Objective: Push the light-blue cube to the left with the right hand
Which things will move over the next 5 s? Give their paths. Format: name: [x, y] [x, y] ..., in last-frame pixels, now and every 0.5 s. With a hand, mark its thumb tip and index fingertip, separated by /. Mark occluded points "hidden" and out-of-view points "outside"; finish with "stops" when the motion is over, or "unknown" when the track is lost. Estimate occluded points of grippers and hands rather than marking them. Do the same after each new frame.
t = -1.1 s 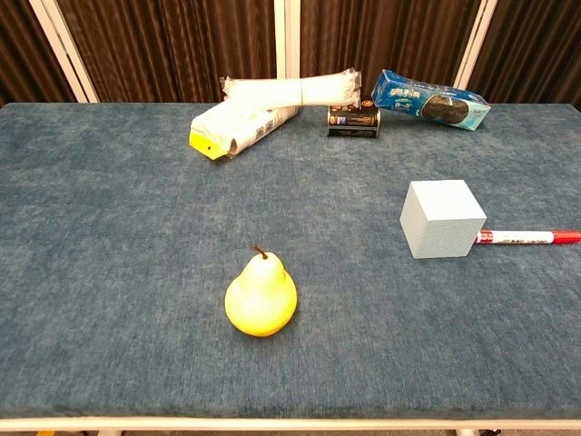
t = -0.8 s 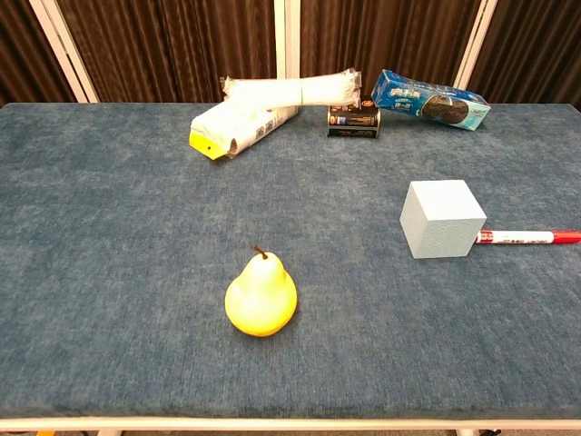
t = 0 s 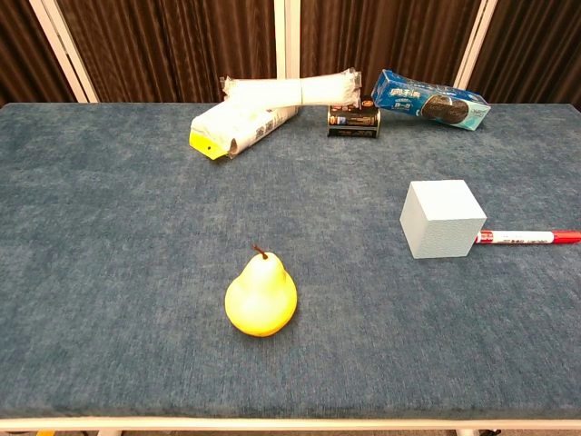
light-blue cube: [441, 219] [441, 219] [441, 219] [441, 219] [441, 219] [440, 219] [419, 217] [338, 211] [313, 209] [298, 206] [247, 202]
red and white marker: [528, 237] [528, 237] [528, 237] [527, 237] [532, 232] [537, 223] [496, 223] [420, 218] [404, 212] [383, 205] [339, 193]
right hand: outside [565, 234]/[540, 202] [546, 248]/[528, 223] [535, 246]/[527, 232] [539, 240]/[533, 228] [549, 231]/[542, 219] [508, 233]/[501, 220] [430, 227]/[424, 214] [413, 220]/[406, 207] [391, 213]/[385, 199] [346, 200]/[340, 187]

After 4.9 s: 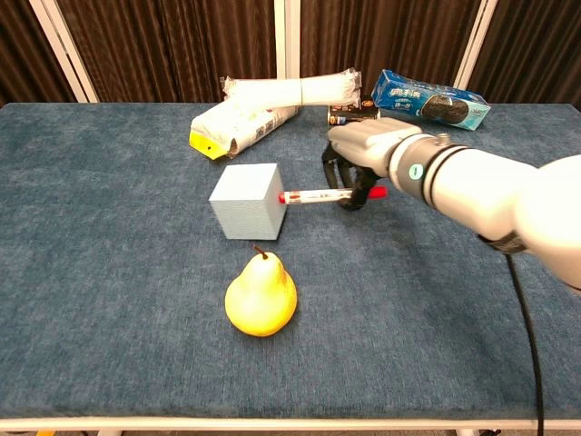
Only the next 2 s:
light-blue cube: [250, 202] [237, 205] stops
red and white marker: [333, 195] [360, 183] [463, 200] [477, 224] [477, 224]
right hand: [340, 203]/[334, 189] [369, 191]/[362, 178] [474, 208]/[462, 190] [504, 233]/[475, 197] outside

